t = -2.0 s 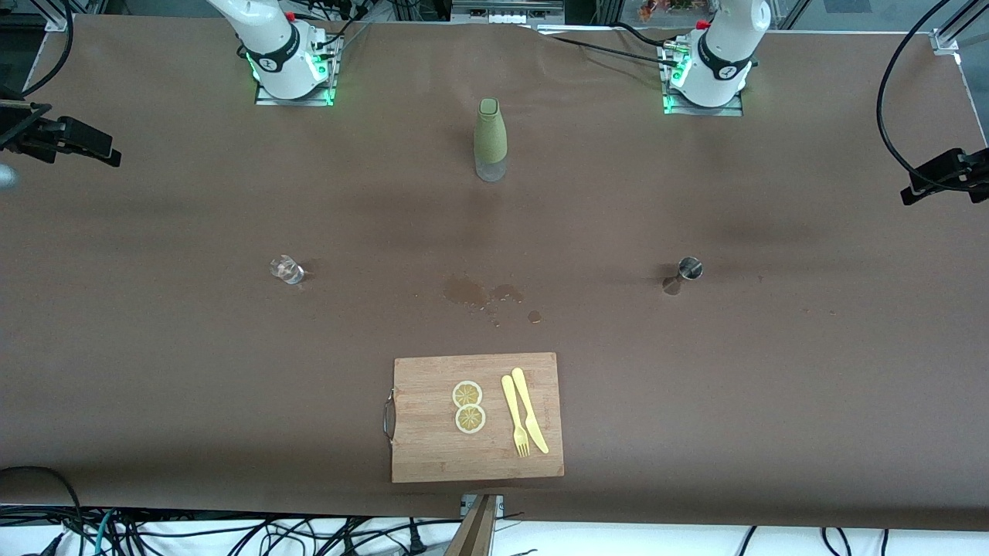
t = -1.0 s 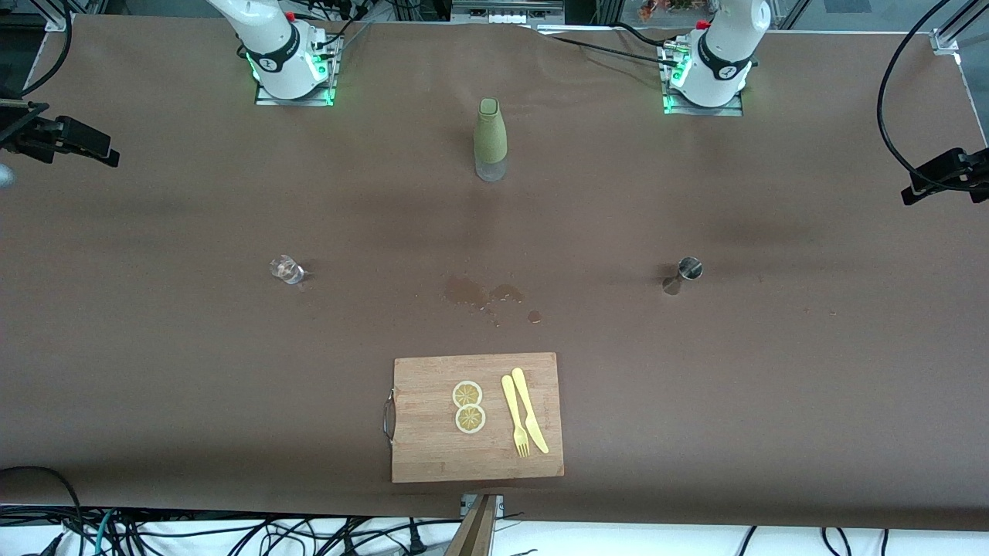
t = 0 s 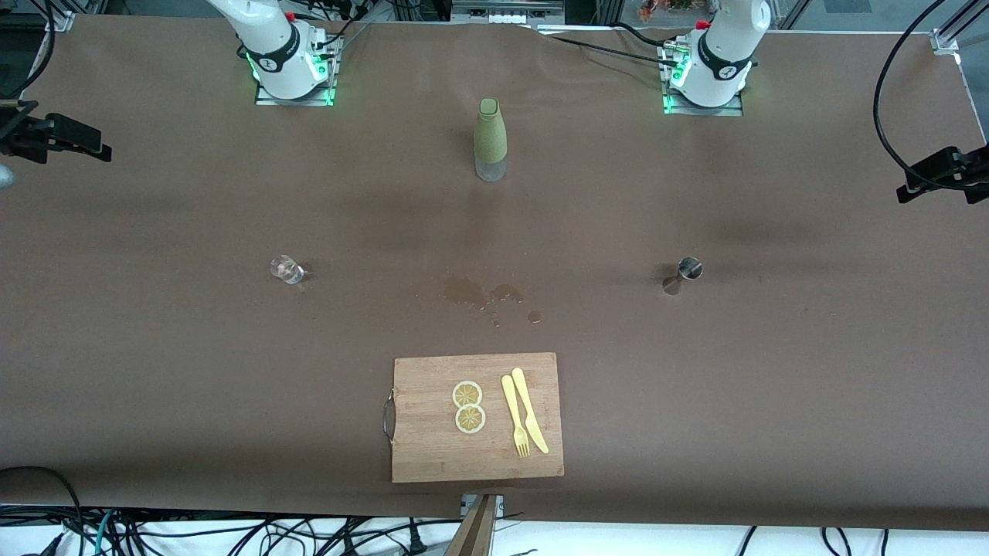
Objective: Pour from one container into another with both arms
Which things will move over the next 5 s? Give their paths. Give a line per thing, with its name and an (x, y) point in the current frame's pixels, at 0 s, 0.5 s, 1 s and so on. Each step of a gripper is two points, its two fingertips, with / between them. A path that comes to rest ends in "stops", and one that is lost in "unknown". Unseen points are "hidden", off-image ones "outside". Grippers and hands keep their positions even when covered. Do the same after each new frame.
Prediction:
robot's left gripper: (901, 196)/(964, 196) (899, 196)/(963, 197) (871, 230)/(930, 234) (852, 239)/(907, 245) (809, 262)/(861, 270) (799, 268)/(845, 280) (795, 271)/(832, 296) (773, 277)/(797, 313) (746, 276)/(761, 316) (714, 263)/(721, 302) (692, 257)/(697, 294)
robot's right gripper: (45, 158)/(105, 156) (33, 169)/(86, 156) (39, 184)/(84, 161) (42, 191)/(81, 163) (56, 208)/(83, 172) (103, 237)/(112, 196) (163, 254)/(161, 210) (205, 259)/(199, 217) (231, 277)/(229, 237) (261, 285)/(260, 247) (276, 287)/(274, 249)

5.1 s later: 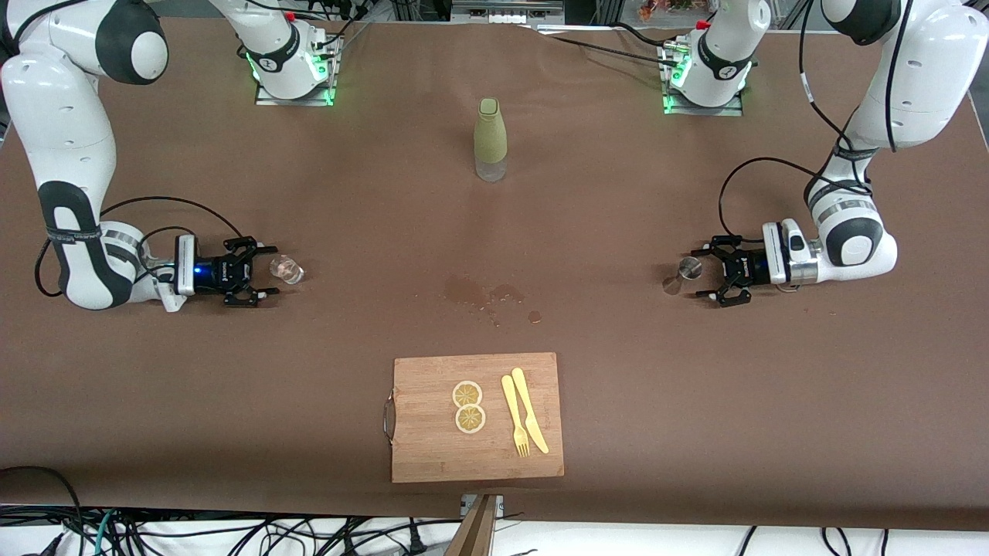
small clear glass cup: (287, 270) (287, 270) (287, 270) (285, 270) (283, 271) (282, 272) (281, 273) (274, 273) (267, 272) (260, 272) (297, 279)
metal jigger: (682, 275) (682, 275) (682, 275) (682, 275) (682, 274) (682, 274) (683, 273) (681, 273) (679, 273) (677, 273) (646, 280)
robot's left gripper: (691, 257)/(696, 295) (680, 262)/(686, 300) (675, 265)/(680, 301) (668, 266)/(673, 298) (667, 268)/(670, 296) (664, 273)/(666, 289) (664, 277)/(665, 285) (664, 279)/(665, 283) (665, 279)/(665, 283) (657, 274)/(657, 278) (633, 281)/(633, 285)
robot's right gripper: (277, 288)/(276, 250) (298, 292)/(296, 254) (305, 291)/(303, 254) (310, 276)/(309, 265) (309, 272)/(309, 267) (312, 274)/(311, 268) (311, 272)/(310, 267) (310, 271)/(308, 265) (299, 269)/(297, 263) (293, 267)/(291, 261) (305, 273)/(303, 266)

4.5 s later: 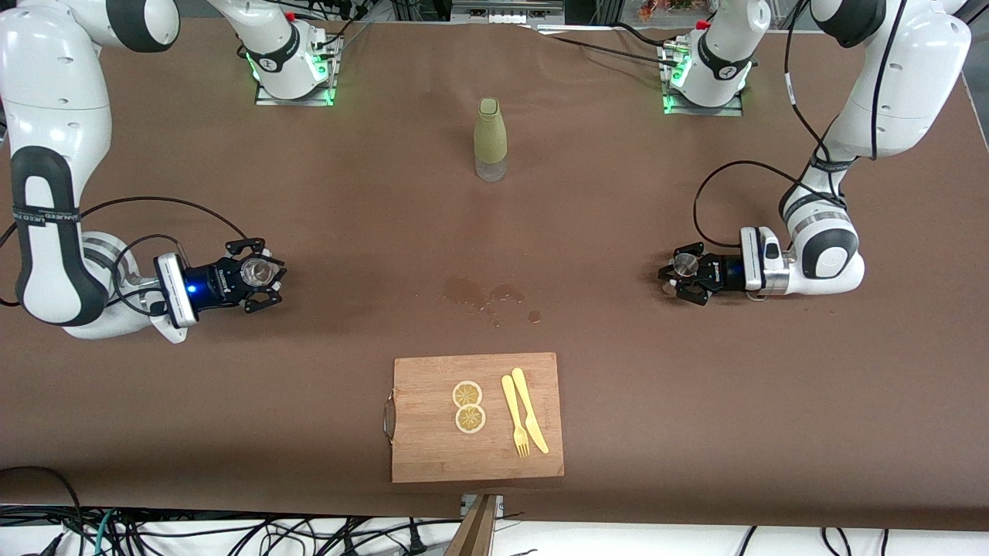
small clear glass cup: (260, 272) (300, 280) (340, 288) (377, 289) (413, 287) (440, 287) (446, 289) (458, 292) (464, 295) (463, 298) (471, 298)
metal jigger: (677, 273) (644, 280) (610, 287) (572, 289) (533, 290) (496, 290) (490, 293) (484, 298) (485, 301) stops
robot's left gripper: (656, 274)/(656, 278) (631, 282)/(631, 286) (588, 290)/(588, 294) (543, 299)/(544, 303) (498, 301)/(499, 305) (477, 294)/(478, 298) (470, 298)/(472, 302) (466, 305)/(467, 309) (466, 309)/(468, 313) stops
robot's right gripper: (293, 267)/(291, 261) (308, 274)/(306, 267) (364, 284)/(363, 277) (417, 288)/(416, 281) (463, 285)/(462, 278) (467, 288)/(466, 282) (468, 289)/(467, 283) (476, 296)/(476, 289) (483, 302)/(483, 296) (477, 304)/(477, 298) (484, 308)/(484, 302)

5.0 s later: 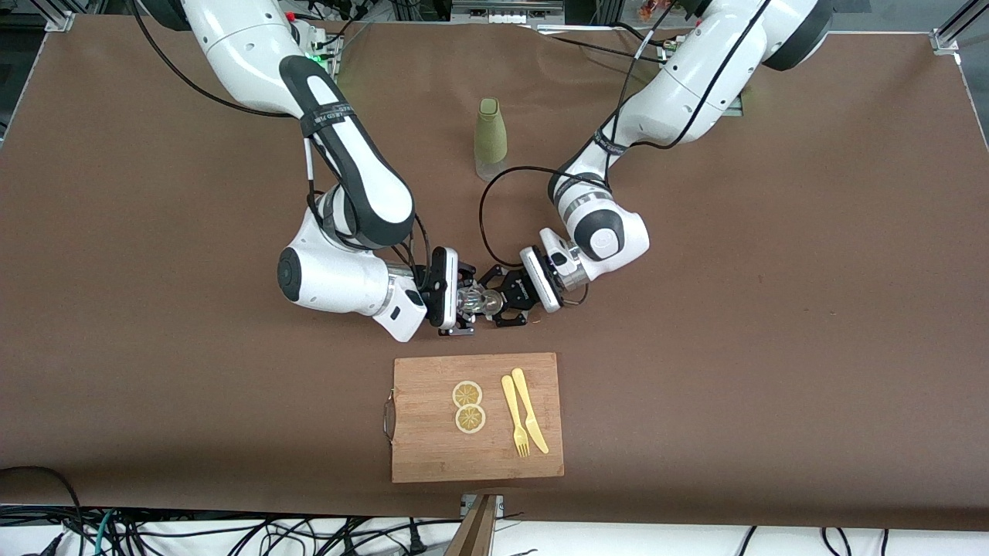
small clear glass cup: (471, 298) (473, 298) (476, 297) (478, 297) (475, 300) (407, 303) (305, 284) (238, 272) (240, 276) (265, 285) (280, 289)
metal jigger: (488, 306) (489, 306) (489, 306) (491, 306) (497, 311) (518, 315) (569, 312) (639, 300) (673, 285) (694, 269) (695, 261)
robot's left gripper: (470, 313)/(472, 318) (471, 314)/(473, 318) (471, 315)/(473, 319) (472, 315)/(474, 319) (477, 320)/(479, 324) (497, 326)/(499, 330) (543, 323)/(545, 327) (620, 310)/(621, 315) (662, 280)/(662, 284) (676, 265)/(676, 269) (672, 260)/(672, 264)
robot's right gripper: (484, 308)/(484, 301) (481, 308)/(481, 302) (479, 307)/(480, 301) (483, 308)/(484, 301) (493, 307)/(494, 301) (429, 304)/(429, 298) (334, 283)/(333, 276) (261, 268)/(260, 262) (254, 284)/(254, 278) (291, 292)/(291, 287) (306, 293)/(306, 287)

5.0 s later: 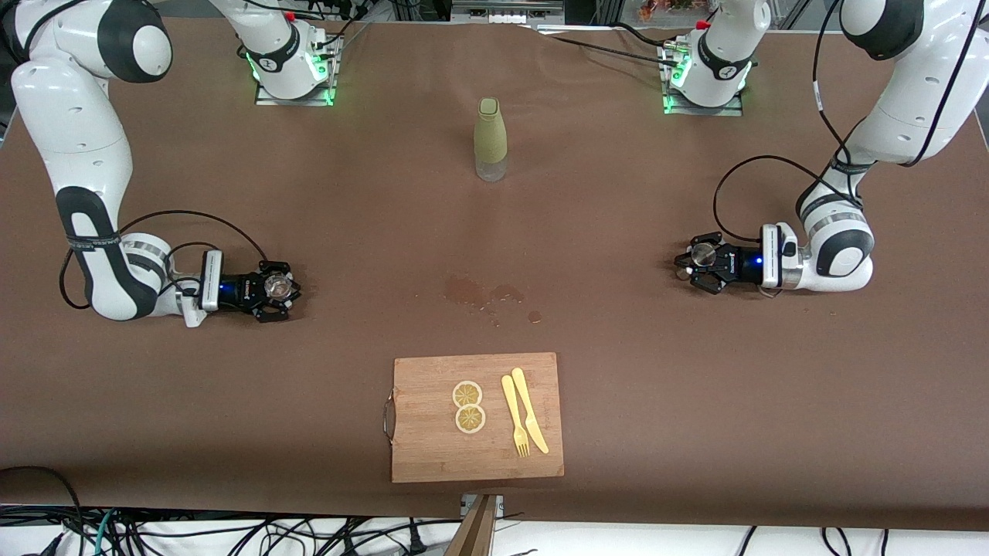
robot's left gripper: (672, 260)/(672, 264) (672, 260)/(672, 264) (676, 252)/(675, 273) (682, 248)/(682, 277) (718, 242)/(717, 280) (787, 231)/(783, 274) (849, 212)/(862, 262) (857, 183)/(900, 225) (842, 167)/(901, 191) (854, 140)/(917, 150) (853, 151)/(915, 159)
robot's right gripper: (306, 293)/(306, 287) (306, 300)/(306, 279) (271, 313)/(274, 276) (219, 306)/(223, 266) (167, 292)/(170, 246) (127, 270)/(131, 223) (86, 232)/(102, 192) (80, 203)/(117, 181) (76, 181)/(133, 170) (60, 172)/(120, 163) (49, 180)/(110, 175)

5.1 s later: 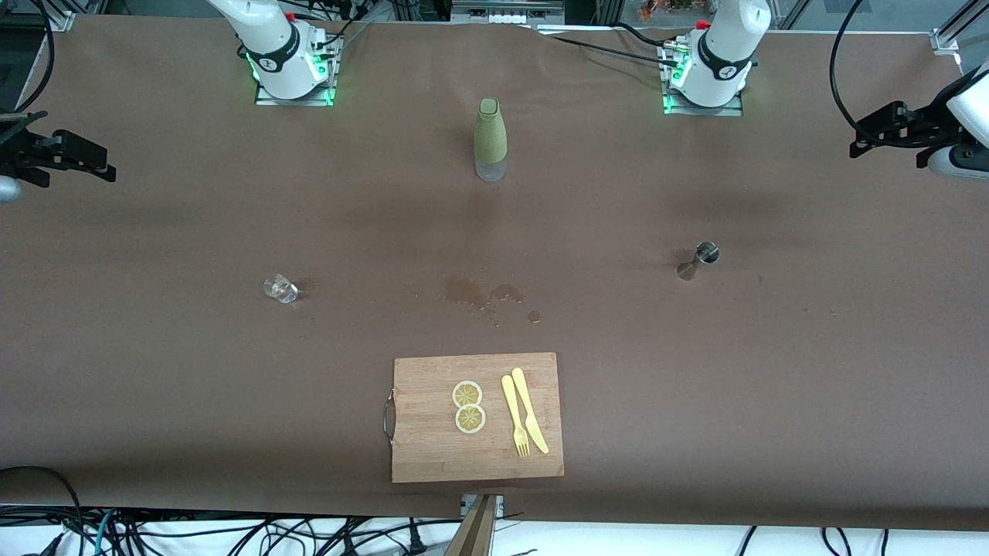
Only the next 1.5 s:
robot's left gripper: (853, 152)/(915, 160) (868, 154)/(931, 161) (876, 169)/(940, 174) (887, 170)/(951, 172)

